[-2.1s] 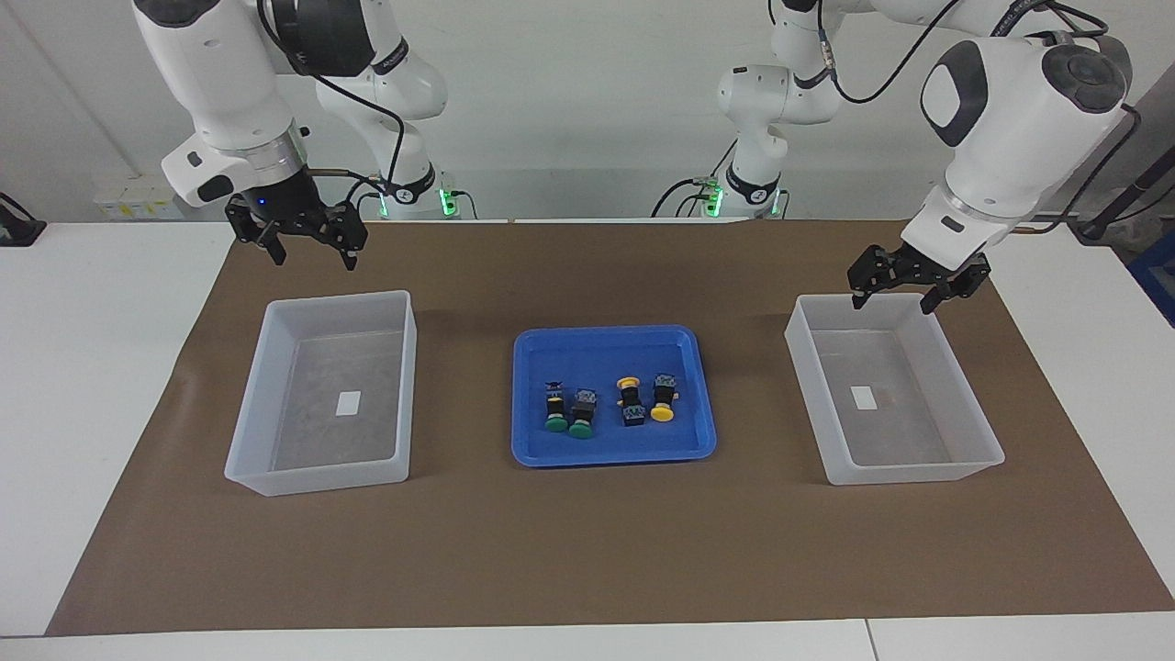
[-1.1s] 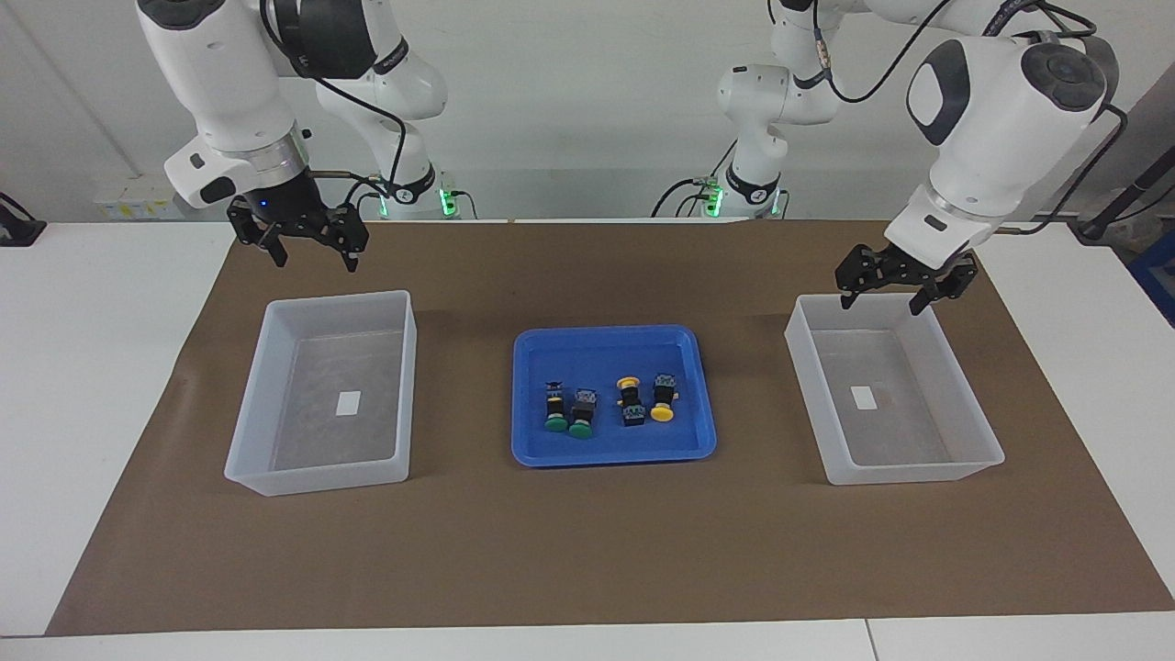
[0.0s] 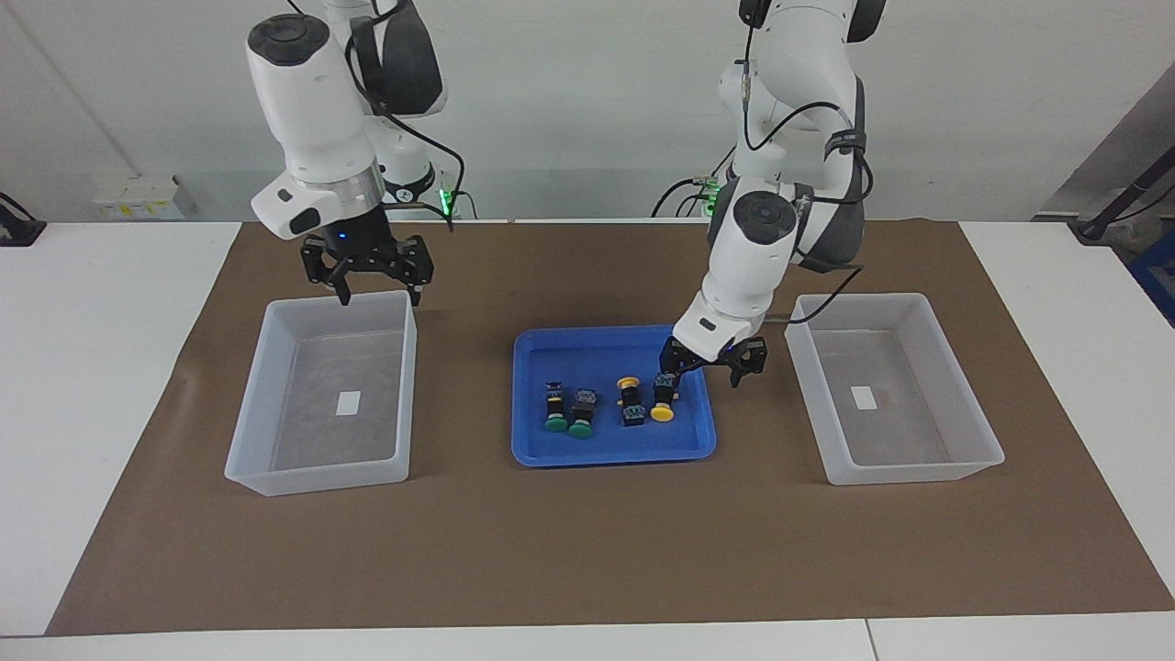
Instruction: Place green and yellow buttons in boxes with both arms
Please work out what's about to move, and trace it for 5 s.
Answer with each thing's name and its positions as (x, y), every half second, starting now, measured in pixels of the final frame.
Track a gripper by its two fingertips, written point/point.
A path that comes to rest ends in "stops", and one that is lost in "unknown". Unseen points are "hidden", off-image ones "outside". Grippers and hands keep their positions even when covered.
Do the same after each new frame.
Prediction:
green button: (554, 408) (554, 408) (554, 408) (554, 408) (554, 408) (554, 408) (554, 408) (553, 408) (518, 403) (496, 395) (431, 402)
yellow button: (663, 398) (663, 398) (663, 398) (663, 398) (663, 398) (663, 398) (666, 399) (681, 403) (736, 401) (772, 399) (847, 401)
robot's left gripper: (678, 383)/(732, 383) (647, 398)/(698, 397) (649, 399)/(698, 401) (645, 398)/(689, 402) (650, 400)/(675, 402) (652, 401)/(674, 402) (655, 402)/(678, 404) (667, 405)/(689, 406) (713, 404)/(737, 403) (816, 400)/(841, 400) (868, 401)/(894, 403)
robot's right gripper: (339, 297)/(403, 298) (450, 340)/(510, 340) (489, 363)/(545, 360) (506, 375)/(560, 370) (520, 390)/(567, 384) (528, 399)/(561, 395) (536, 404)/(568, 400) (543, 404)/(560, 402) (517, 405)/(536, 404) (460, 381)/(480, 383) (400, 395)/(420, 396)

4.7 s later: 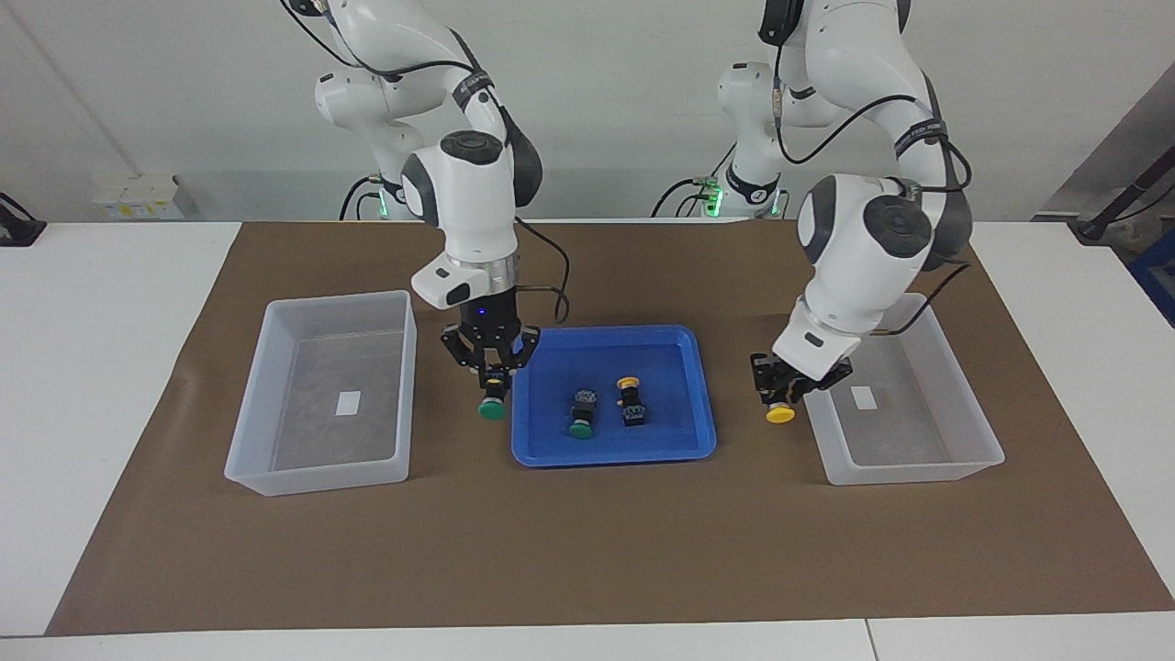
green button: (492, 393) (402, 406) (352, 412) (325, 421) (331, 438) (334, 450) stops
yellow button: (778, 398) (879, 402) (874, 409) (866, 414) stops
robot's left gripper: (844, 401)/(869, 401) (871, 403)/(897, 404) (870, 412)/(893, 412) (858, 415)/(884, 415) (866, 400)/(916, 400) (818, 372)/(868, 372) (828, 345)/(886, 345) (829, 336)/(892, 336) (834, 343)/(898, 343) (832, 344)/(895, 344) (780, 358)/(842, 359)
robot's right gripper: (444, 385)/(464, 387) (381, 395)/(402, 397) (333, 392)/(353, 393) (318, 413)/(338, 414) (318, 439)/(337, 439) (325, 444)/(344, 444) (318, 444)/(345, 443) (293, 431)/(353, 429) (348, 408)/(407, 407) (454, 389)/(510, 392) (511, 398)/(564, 403)

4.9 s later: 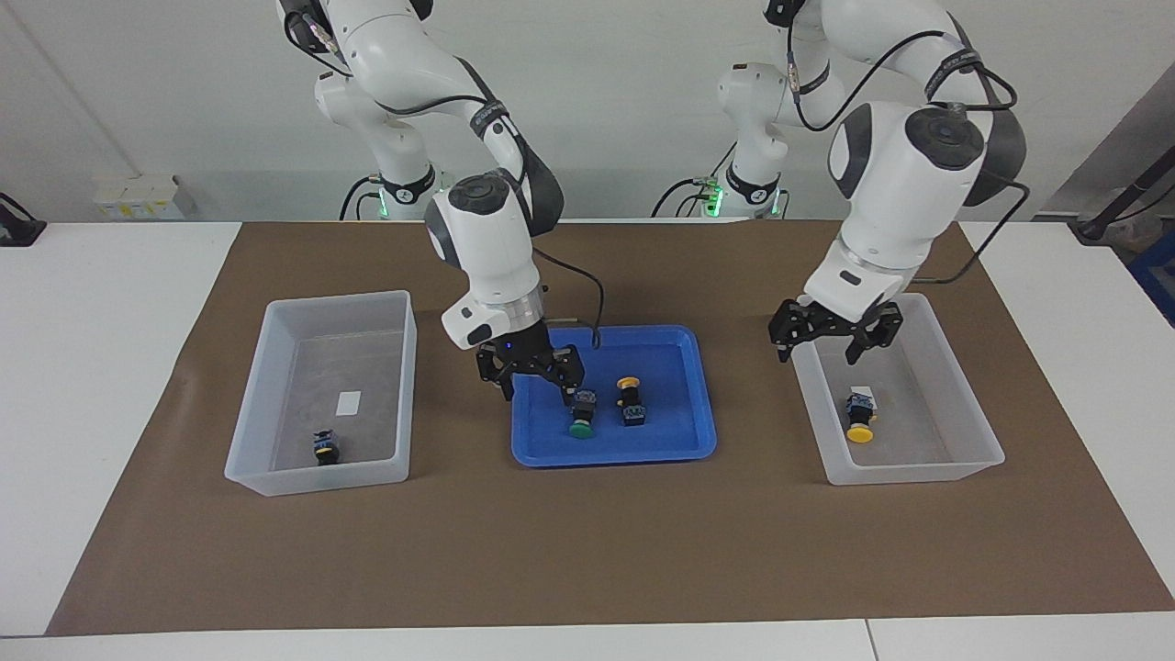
green button: (582, 413) (582, 413) (582, 413) (582, 413) (527, 400) (453, 388) (402, 394) (372, 404) (368, 426) (365, 442) (367, 442)
robot's left gripper: (792, 357)/(855, 358) (711, 370)/(768, 369) (689, 389)/(743, 387) (689, 394)/(742, 391) (675, 399)/(728, 398) (633, 405)/(686, 409) (602, 402)/(652, 409) (604, 399)/(653, 406) (603, 397)/(644, 404) (616, 402)/(633, 405) (633, 407)/(651, 409)
robot's right gripper: (507, 396)/(560, 401) (545, 404)/(596, 411) (552, 408)/(601, 415) (567, 416)/(589, 419) (521, 413)/(543, 417) (451, 386)/(475, 390) (379, 395)/(404, 397) (353, 400)/(378, 401) (359, 434)/(383, 433) (350, 446)/(373, 446) (336, 447)/(376, 446)

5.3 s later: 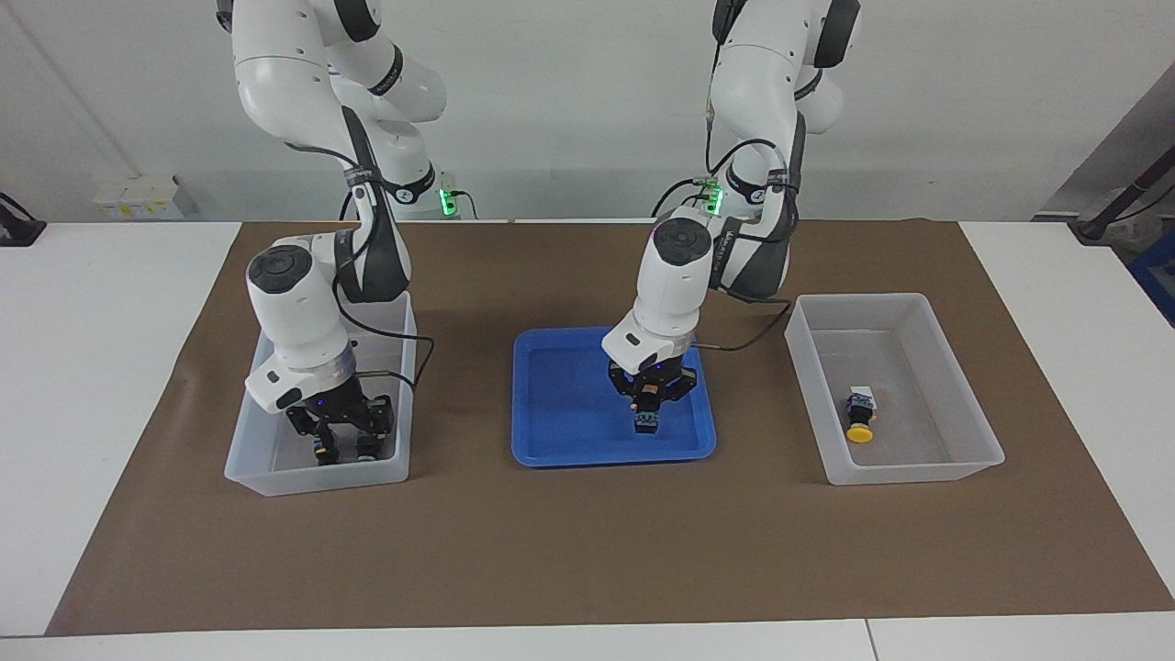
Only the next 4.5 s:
yellow button: (646, 409) (823, 422) (917, 416) (933, 413) (922, 417) (909, 424) stops
robot's left gripper: (684, 418)/(703, 418) (819, 415)/(840, 417) (914, 408)/(936, 410) (909, 408)/(929, 410) (913, 411)/(933, 413) (891, 411)/(942, 416) (879, 385)/(935, 392) (845, 348)/(902, 355) (827, 309)/(887, 317) (853, 243)/(917, 251)
robot's right gripper: (305, 440)/(363, 441) (274, 365)/(338, 370) (279, 302)/(348, 306) (283, 297)/(352, 301) (290, 268)/(360, 272) (281, 259)/(349, 264) stops

